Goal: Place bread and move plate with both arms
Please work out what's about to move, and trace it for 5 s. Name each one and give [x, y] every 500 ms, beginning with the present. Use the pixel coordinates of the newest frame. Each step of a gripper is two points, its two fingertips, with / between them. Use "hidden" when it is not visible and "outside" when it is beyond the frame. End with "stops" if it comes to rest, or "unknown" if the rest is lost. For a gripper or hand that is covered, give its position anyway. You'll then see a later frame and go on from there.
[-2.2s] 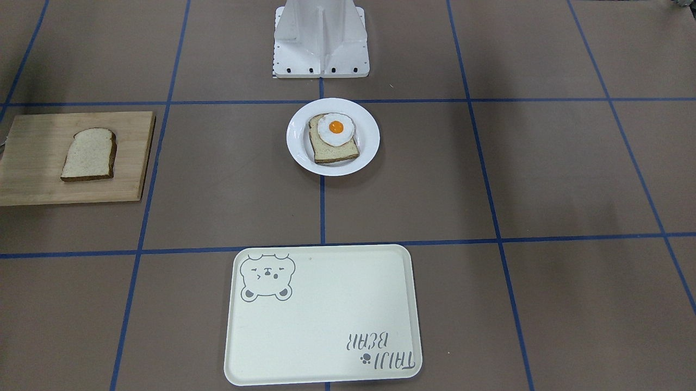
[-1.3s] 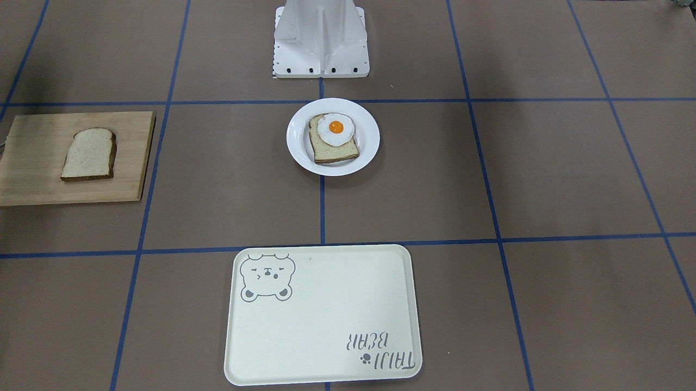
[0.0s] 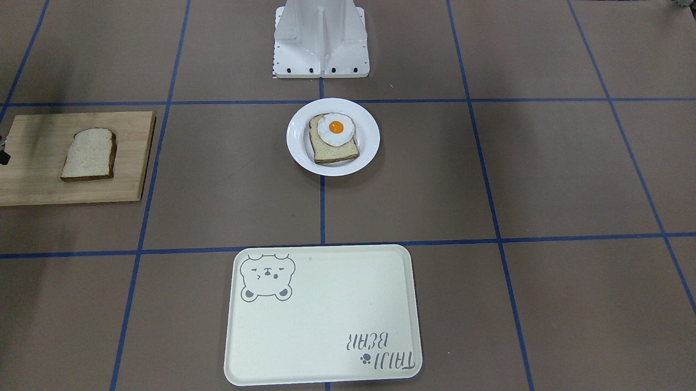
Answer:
plain bread slice: [89, 154] [89, 154] [89, 154] [92, 154] [95, 153] [95, 153] [87, 151] [79, 149] [112, 153] [159, 159] [219, 156]
robot's right gripper: [15, 160]/outside [57, 161]/[24, 164] [79, 158]/[52, 160] [84, 158]/[62, 161] [83, 159]/[72, 160] [79, 157]/[76, 157] [75, 152]/[74, 152] [61, 146]/[60, 146] [43, 135]/[43, 136] [70, 149]/[70, 150] [201, 154]/[200, 155]

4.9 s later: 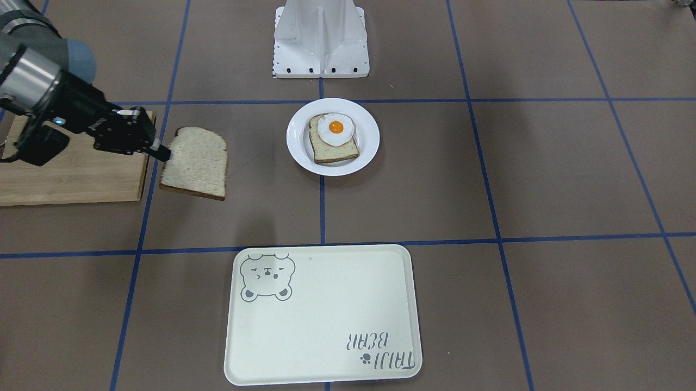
plain bread slice: [196, 163] [302, 133] [331, 120] [335, 122] [335, 127] [334, 133] stops
robot's left gripper: outside outside outside outside outside outside outside outside outside/[689, 141] [644, 163]/[603, 143] [520, 148]/[493, 132]
robot's right gripper: [167, 156]/[166, 157] [285, 130]/[284, 131] [315, 114]/[314, 114] [316, 115]/[315, 116] [310, 129]/[310, 130] [316, 134]/[311, 137] [293, 154]/[261, 167] [158, 210]/[109, 216] [5, 204]/outside outside outside

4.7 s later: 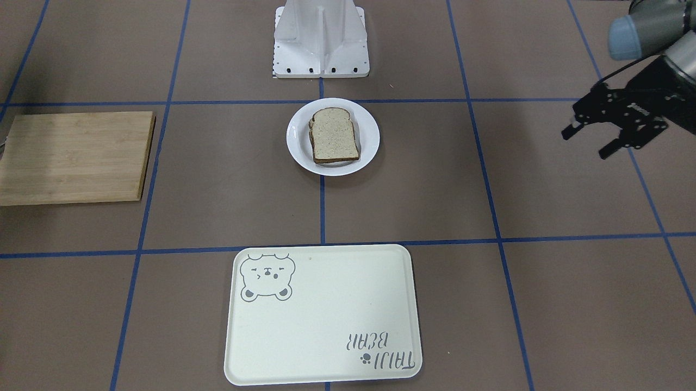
plain bread slice: [334, 135] [334, 135] [334, 135] [334, 135] [334, 135] [334, 135] [333, 135] [331, 135] [328, 135] [322, 139] [313, 153]
white round plate: [333, 137] [333, 137] [333, 137] [333, 137] [333, 137] [333, 137] [332, 137] [330, 137] [328, 136] [322, 140] [311, 154]
egg-topped bread slice: [333, 140] [333, 140] [333, 140] [333, 140] [333, 140] [333, 140] [332, 140] [330, 140] [328, 139] [321, 143] [311, 157]
robot's left gripper: [578, 153]/[546, 136] [476, 144]/[452, 128] [404, 127]/[384, 111] [381, 128]/[369, 119] [377, 130]/[369, 124] [378, 127]/[371, 120] [381, 133]/[373, 127] [370, 135]/[363, 130] [365, 134]/[360, 130] [360, 127]/[360, 127] [352, 122]/[352, 121]

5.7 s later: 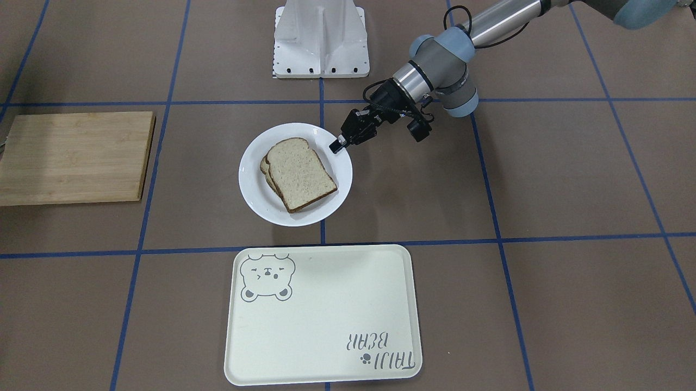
plain bread slice: [299, 174] [316, 238] [333, 300] [330, 308] [328, 316] stops
white round plate: [296, 174] [314, 238] [330, 299] [327, 307] [324, 315] stops
egg-topped bread slice: [295, 177] [312, 241] [328, 302] [326, 310] [323, 318] stops
robot's left gripper: [332, 152]/[332, 152] [353, 219]/[352, 219] [352, 259]/[352, 260] [344, 272]/[343, 272] [350, 264]/[339, 269] [377, 229]/[348, 233] [444, 201]/[403, 197] [568, 204]/[518, 193] [689, 195]/[635, 182] outside/[694, 164] outside

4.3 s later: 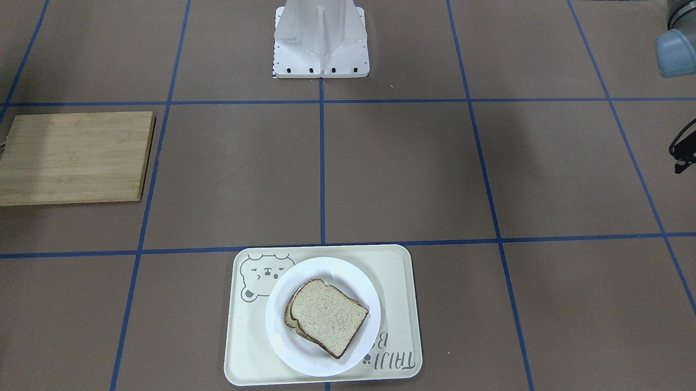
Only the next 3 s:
robot's left gripper: outside/[678, 170] outside outside outside stops

